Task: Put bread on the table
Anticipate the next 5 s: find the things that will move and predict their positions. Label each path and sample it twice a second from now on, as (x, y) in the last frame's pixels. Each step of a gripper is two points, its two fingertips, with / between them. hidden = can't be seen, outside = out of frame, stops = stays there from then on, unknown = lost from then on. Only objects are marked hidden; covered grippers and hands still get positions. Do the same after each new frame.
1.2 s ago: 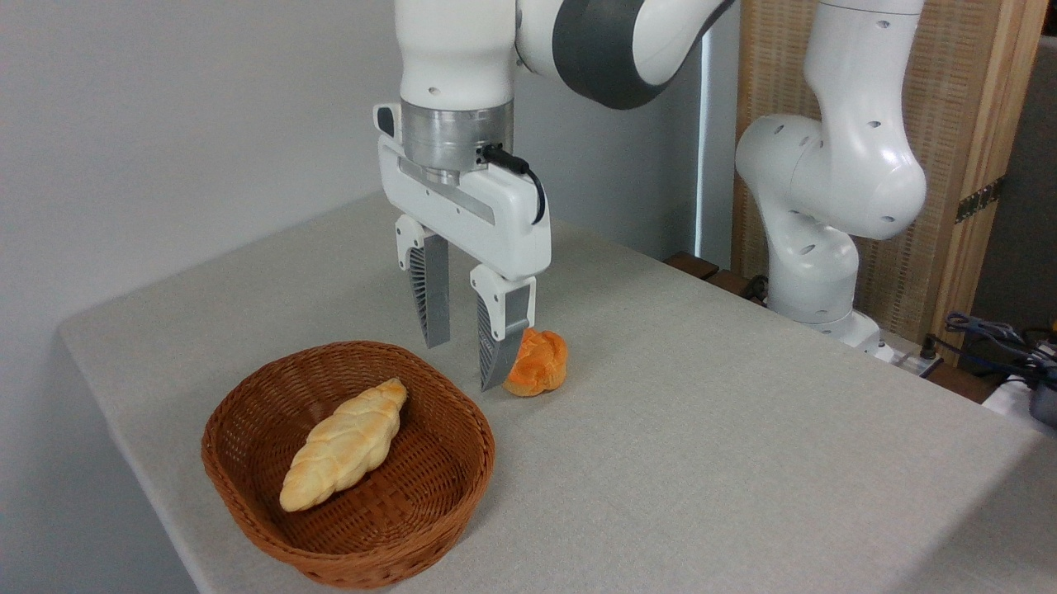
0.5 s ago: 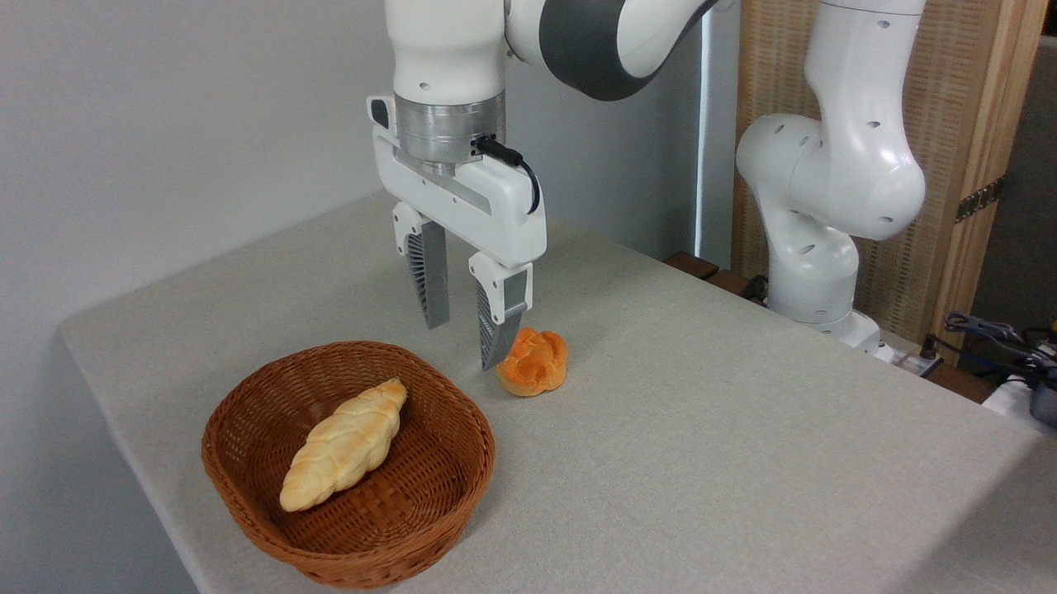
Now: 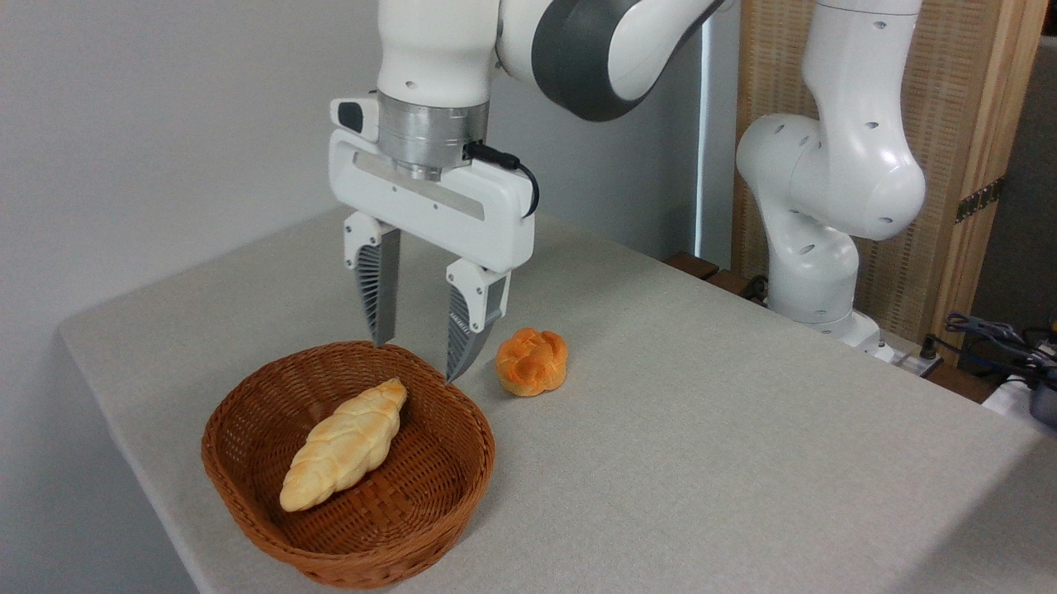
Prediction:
long pale braided bread: (344, 445) (344, 445) (343, 447) (342, 448) (340, 450) (336, 452) (330, 448) (334, 426) (397, 366) (465, 310) (497, 328)
robot gripper: (381, 343)/(451, 380) (330, 391)/(401, 429) (323, 408)/(389, 445) (315, 425)/(377, 462) (312, 435)/(366, 469) (314, 434)/(357, 463) (310, 428)/(348, 453) (312, 405)/(354, 430) (376, 348)/(417, 369) (443, 291)/(478, 314) (461, 280)/(504, 310)

